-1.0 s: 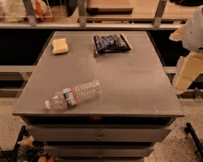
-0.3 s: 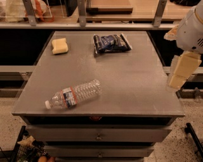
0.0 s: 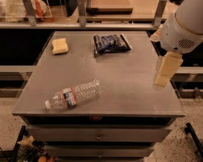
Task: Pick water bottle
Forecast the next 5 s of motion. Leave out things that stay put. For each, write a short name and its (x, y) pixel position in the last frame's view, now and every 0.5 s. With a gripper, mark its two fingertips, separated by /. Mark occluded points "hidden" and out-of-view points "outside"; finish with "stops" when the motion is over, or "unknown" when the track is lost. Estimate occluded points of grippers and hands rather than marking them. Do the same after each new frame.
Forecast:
robot gripper: (157, 89)/(150, 39) (151, 87)/(142, 37) (131, 82)/(116, 32) (116, 81)/(97, 33) (113, 84)/(93, 38) (103, 96)/(84, 56) (98, 101)/(81, 64) (95, 104)/(78, 68) (91, 105)/(74, 69) (85, 102)/(75, 79) (82, 99)/(76, 84)

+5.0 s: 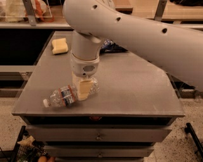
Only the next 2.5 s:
clear plastic water bottle: (73, 93) (74, 90) (78, 83) (82, 74) (84, 70) (85, 68)
robot gripper: (82, 99)/(76, 84) (83, 96)/(77, 81) (88, 88)/(82, 73) (92, 79)/(85, 64) (94, 75)/(88, 60) (95, 74)/(89, 59)

